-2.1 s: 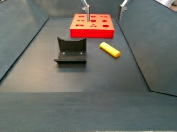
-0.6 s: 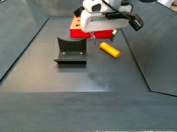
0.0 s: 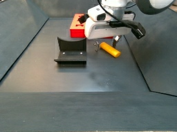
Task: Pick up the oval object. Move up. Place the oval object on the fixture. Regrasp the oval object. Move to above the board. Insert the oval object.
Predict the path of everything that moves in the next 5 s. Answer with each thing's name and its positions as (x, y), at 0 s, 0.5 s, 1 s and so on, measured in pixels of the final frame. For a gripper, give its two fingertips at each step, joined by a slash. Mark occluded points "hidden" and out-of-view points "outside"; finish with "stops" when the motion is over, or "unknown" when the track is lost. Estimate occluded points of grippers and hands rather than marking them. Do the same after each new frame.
yellow oval peg: (110, 50) (110, 50) (109, 50) (109, 48) (109, 45) (110, 37) (112, 27) (115, 13) (106, 13) (96, 15) (87, 16)
gripper: (97, 49)/(112, 47) (100, 49)/(110, 48) (101, 49)/(108, 47) (102, 47)/(109, 46) (101, 44)/(108, 43) (102, 36)/(109, 35) (103, 25)/(110, 25) (104, 11)/(113, 11) (99, 12)/(108, 13) (89, 15)/(98, 16) (82, 17)/(91, 17)

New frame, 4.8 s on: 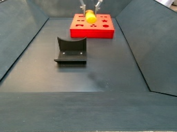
yellow oval peg: (91, 17) (81, 15) (75, 16) (71, 17) (72, 21) (73, 36) (72, 46) (72, 47) stops
gripper: (85, 16)/(94, 17) (75, 14)/(85, 15) (66, 13)/(77, 14) (66, 12)/(76, 13) (66, 14)/(77, 15) (67, 31)/(76, 31) (67, 43)/(76, 43) (61, 43)/(81, 43) (59, 31)/(80, 30) (57, 17)/(80, 16) (58, 4)/(81, 2)

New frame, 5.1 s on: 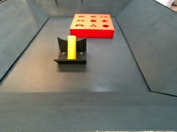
yellow oval peg: (72, 47) (72, 47) (72, 47) (72, 47) (72, 47) (72, 47) (72, 47) (72, 47) (72, 47) (72, 46) (69, 37)
gripper: (58, 4)/(81, 2) (58, 6)/(81, 3) (58, 6)/(81, 4) (58, 5)/(82, 3) (57, 3)/(83, 3) (58, 7)/(83, 5) (62, 25)/(84, 23) (63, 39)/(84, 37) (63, 45)/(83, 43) (68, 44)/(77, 44) (64, 32)/(74, 31)

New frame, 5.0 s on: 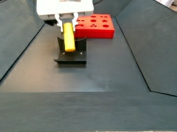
yellow oval peg: (69, 37) (64, 20) (60, 2) (73, 0) hidden hidden hidden (95, 0) (93, 0) (90, 2) (91, 5)
gripper: (64, 32)/(74, 31) (59, 15)/(71, 15) outside outside outside outside outside outside outside outside (88, 3)/(95, 2)

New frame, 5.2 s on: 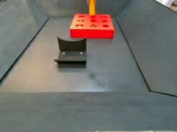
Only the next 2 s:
yellow oval peg: (92, 6) (92, 7) (94, 9) (93, 14) (92, 16)
gripper: (89, 3)/(95, 3) (89, 5)/(95, 5) (90, 6)/(96, 6) (90, 12)/(96, 11) (89, 15)/(95, 14)

